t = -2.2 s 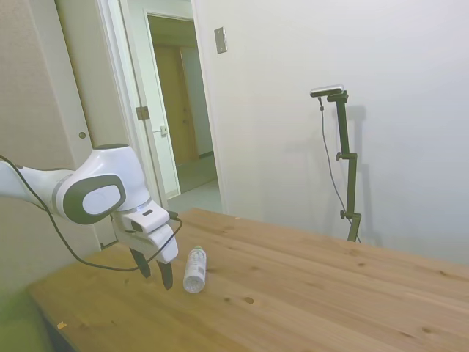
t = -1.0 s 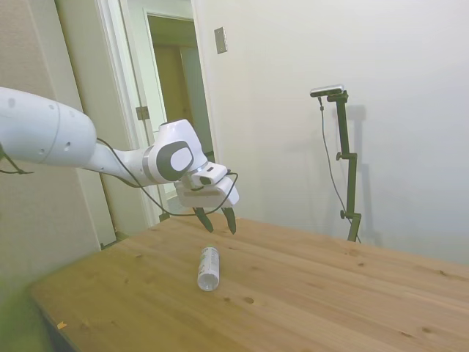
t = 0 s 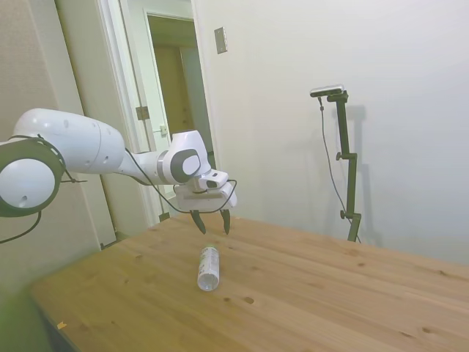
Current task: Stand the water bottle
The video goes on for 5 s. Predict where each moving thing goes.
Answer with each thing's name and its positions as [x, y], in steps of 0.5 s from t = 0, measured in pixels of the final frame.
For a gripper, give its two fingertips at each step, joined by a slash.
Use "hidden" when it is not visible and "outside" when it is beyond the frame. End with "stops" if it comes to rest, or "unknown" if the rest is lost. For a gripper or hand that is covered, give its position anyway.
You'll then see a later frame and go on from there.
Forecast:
white water bottle with green cap: [209, 268] [209, 268] [209, 268] [209, 268] [208, 268] [204, 266] [212, 251] [224, 238] [235, 234] [247, 230] [255, 221]
gripper: [227, 232]/[206, 232] [219, 245]/[198, 244] [221, 251]/[199, 250] [223, 254]/[201, 253] [221, 253]/[206, 252] [220, 253]/[214, 252] [234, 233]/[229, 232] [247, 218]/[244, 216] [262, 211]/[260, 210] [263, 209]/[261, 208] [265, 194]/[263, 193]

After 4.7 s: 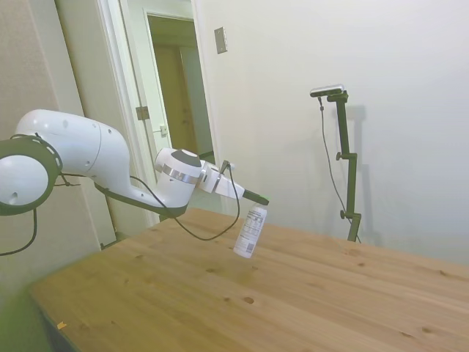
white water bottle with green cap: [251, 229] [256, 216] [260, 206] [262, 197] [262, 197] [261, 201] [261, 207] [264, 213] [267, 217] stops
gripper: [265, 202]/[263, 201] [264, 189]/[263, 187] [264, 176]/[262, 175] [259, 171]/[258, 170] [260, 169]/[259, 167] [257, 185]/[256, 183] [257, 183]/[256, 181] [263, 191]/[263, 189] [265, 193]/[264, 191] stops

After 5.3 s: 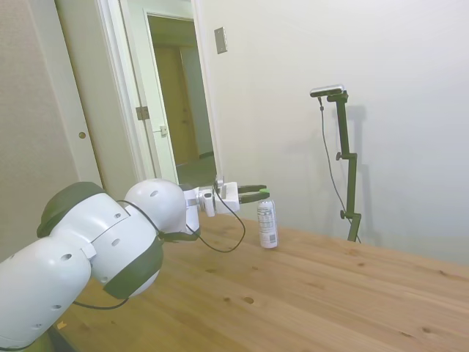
gripper: [266, 195]/[264, 189] [266, 195]/[263, 187] [265, 196]/[262, 188] [261, 198]/[259, 190] [253, 200]/[251, 191] [242, 196]/[241, 188] [232, 183]/[230, 174] [230, 184]/[224, 176] [227, 186]/[219, 178] [217, 187]/[210, 178] [205, 189]/[195, 180]

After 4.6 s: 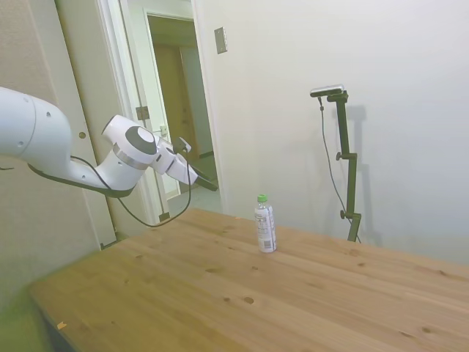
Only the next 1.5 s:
gripper: [214, 188]/[207, 179] [202, 191]/[193, 182] [180, 209]/[170, 199] [174, 228]/[161, 220]

